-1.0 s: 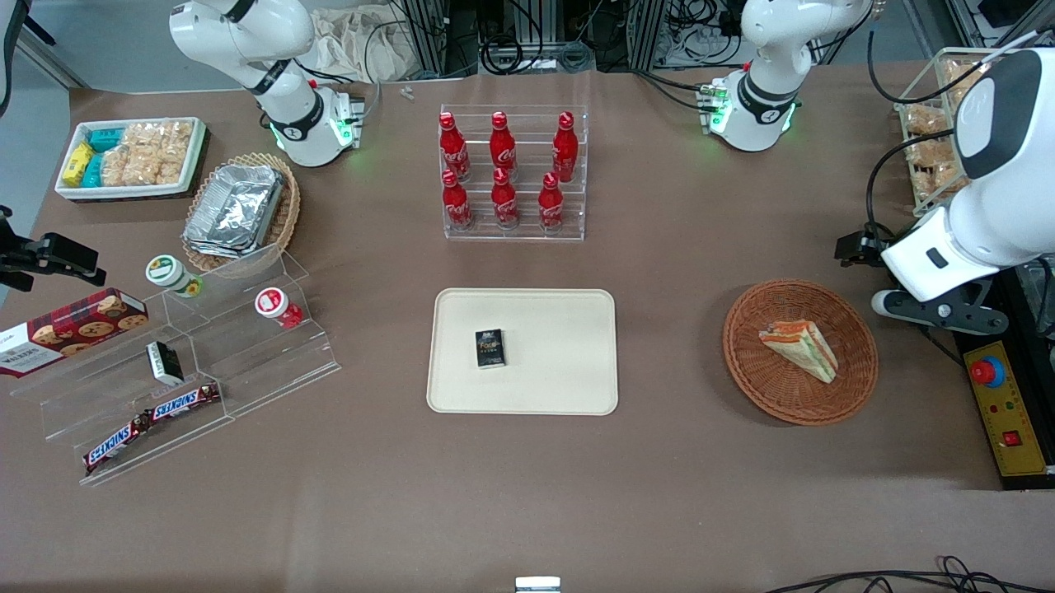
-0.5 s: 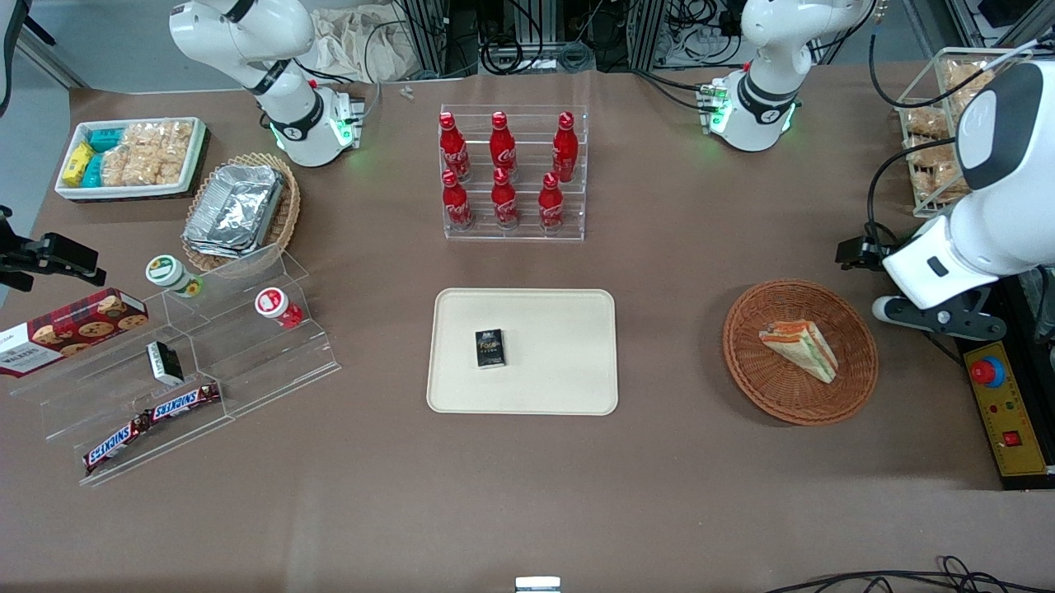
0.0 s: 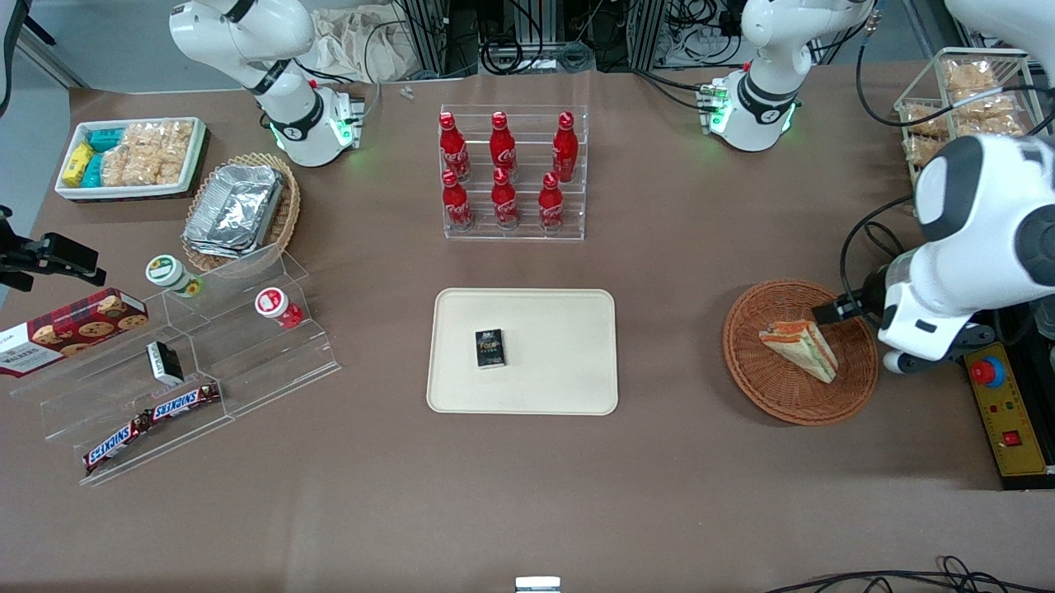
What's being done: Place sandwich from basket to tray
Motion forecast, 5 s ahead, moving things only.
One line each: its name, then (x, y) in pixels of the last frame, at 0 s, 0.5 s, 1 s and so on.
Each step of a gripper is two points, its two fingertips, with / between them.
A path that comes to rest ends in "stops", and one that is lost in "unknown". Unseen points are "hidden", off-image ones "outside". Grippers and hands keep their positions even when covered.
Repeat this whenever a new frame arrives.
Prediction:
gripper: (822, 319)/(873, 299) (808, 344)/(843, 310) (808, 370)/(832, 332) (807, 371)/(825, 331) (803, 366)/(819, 325) (800, 366)/(808, 339) (809, 365)/(813, 351) (783, 359)/(789, 352) (636, 346)/(646, 344) (591, 352)/(599, 351) (572, 348)/(596, 346)

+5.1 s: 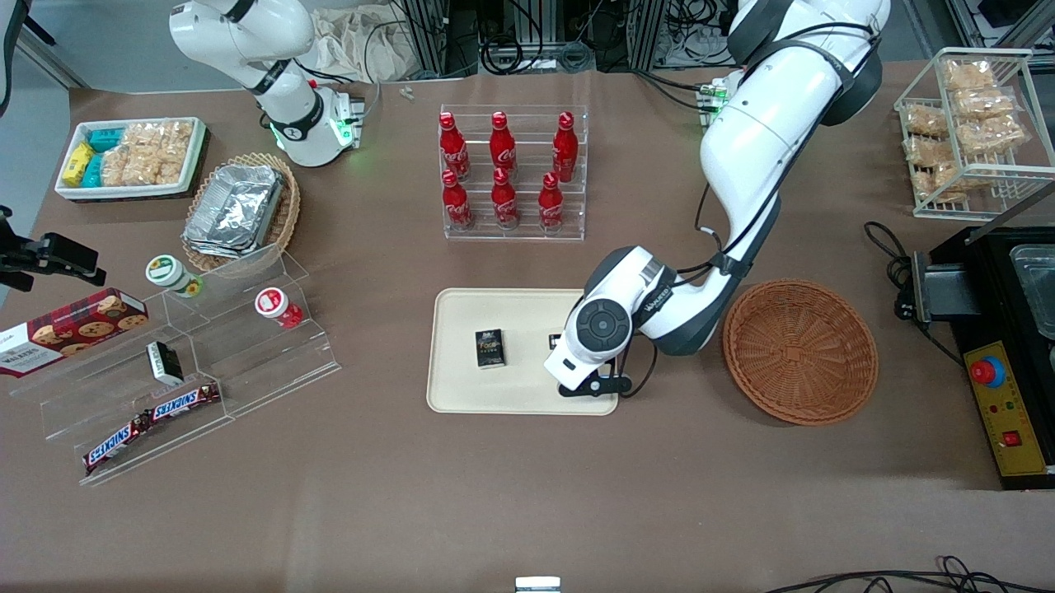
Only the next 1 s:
gripper: (570, 348)/(599, 345) (567, 356)/(611, 349) (641, 359)/(692, 346)

